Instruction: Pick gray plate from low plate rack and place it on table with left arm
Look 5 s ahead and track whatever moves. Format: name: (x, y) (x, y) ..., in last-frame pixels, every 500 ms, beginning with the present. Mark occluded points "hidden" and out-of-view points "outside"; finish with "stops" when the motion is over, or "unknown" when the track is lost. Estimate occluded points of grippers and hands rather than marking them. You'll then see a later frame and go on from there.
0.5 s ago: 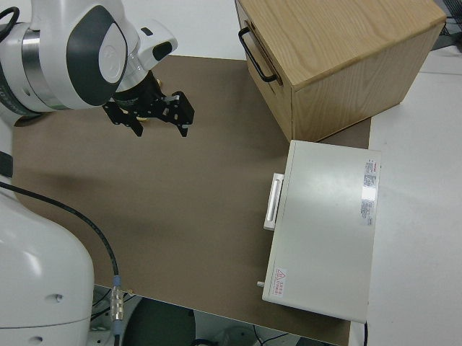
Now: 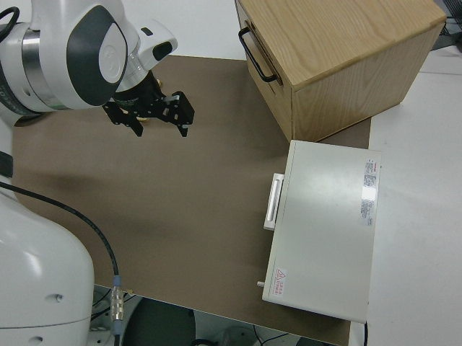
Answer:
gray plate: hidden hidden hidden hidden hidden hidden hidden hidden hidden (12, 164) (18, 172)

